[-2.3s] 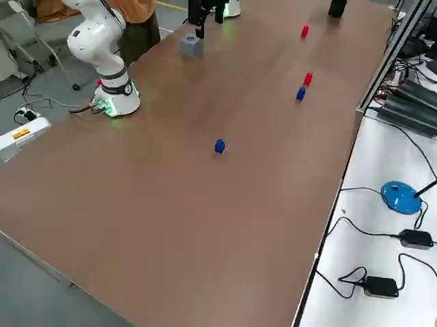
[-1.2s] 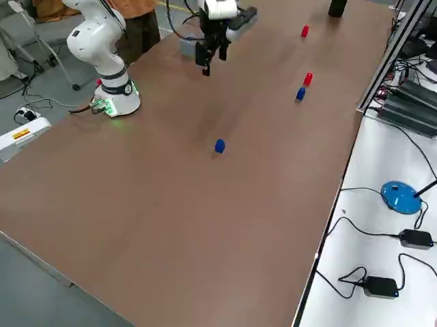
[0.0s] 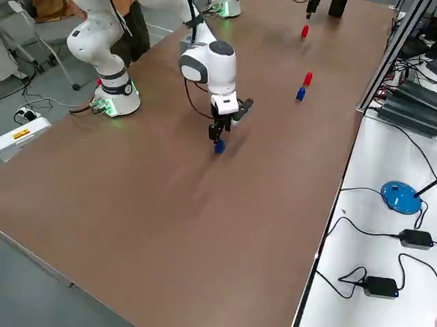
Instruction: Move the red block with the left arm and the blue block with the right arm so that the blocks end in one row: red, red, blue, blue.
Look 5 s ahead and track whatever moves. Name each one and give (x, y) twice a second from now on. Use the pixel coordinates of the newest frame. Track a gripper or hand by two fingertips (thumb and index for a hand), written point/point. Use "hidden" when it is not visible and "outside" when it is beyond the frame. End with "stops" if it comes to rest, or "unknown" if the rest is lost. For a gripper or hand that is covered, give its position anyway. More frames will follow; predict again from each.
blue block: (220, 146) (220, 146) (220, 146) (220, 146) (220, 146) (220, 146) (220, 146) (223, 144) (228, 141) (234, 137) (242, 132)
red block: (305, 31) (305, 31) (305, 31) (306, 32) (309, 35) (312, 38) (315, 42) (317, 48) (317, 53) (318, 58) (318, 60)
left gripper: (216, 143)/(225, 133) (216, 146)/(224, 137) (216, 150)/(223, 141) (217, 150)/(222, 142) (217, 148)/(222, 142) (217, 147)/(222, 141) (217, 146)/(222, 141) (220, 144)/(225, 139) (225, 140)/(231, 136) (231, 137)/(237, 132) (240, 131)/(245, 127)
right gripper: (307, 19)/(313, 13) (307, 23)/(312, 18) (306, 27)/(311, 23) (307, 30)/(311, 27) (310, 33)/(313, 30) (312, 36)/(315, 33) (315, 40)/(319, 38) (317, 46)/(320, 43) (318, 51)/(321, 48) (318, 56)/(321, 53) (318, 59)/(321, 56)

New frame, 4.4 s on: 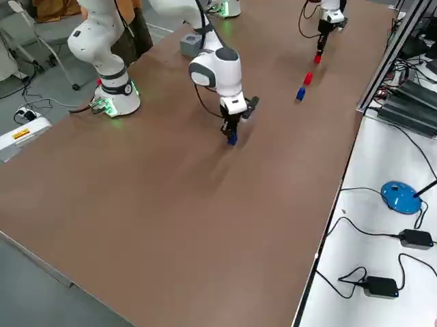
blue block: (232, 138) (241, 133) (249, 128) (259, 123) (268, 119) (276, 114) (280, 112) (283, 112) (284, 112) stops
red block: (318, 57) (318, 60) (318, 62) (318, 64) (320, 66) stops
left gripper: (229, 138)/(235, 134) (238, 132)/(243, 128) (247, 127)/(252, 123) (257, 122)/(261, 118) (266, 117)/(271, 113) (274, 113)/(279, 109) (279, 111)/(284, 107) (282, 111)/(286, 107) (283, 111)/(288, 107) (285, 111)/(290, 107) (286, 109)/(291, 104)
right gripper: (318, 56)/(321, 52) (318, 58)/(321, 55) (318, 60)/(321, 58) (318, 62)/(322, 60) (320, 64)/(323, 61) (322, 64)/(325, 62) (323, 66)/(327, 62) (323, 67)/(327, 62) outside outside outside

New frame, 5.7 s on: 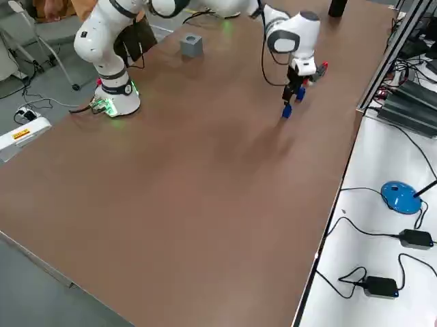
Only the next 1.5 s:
left gripper: (286, 105)/(294, 97) (264, 77)/(279, 67) (239, 58)/(257, 45) (207, 51)/(225, 35)
hand on the left: (60, 14)/(55, 20) outside outside (49, 50)/(46, 55)

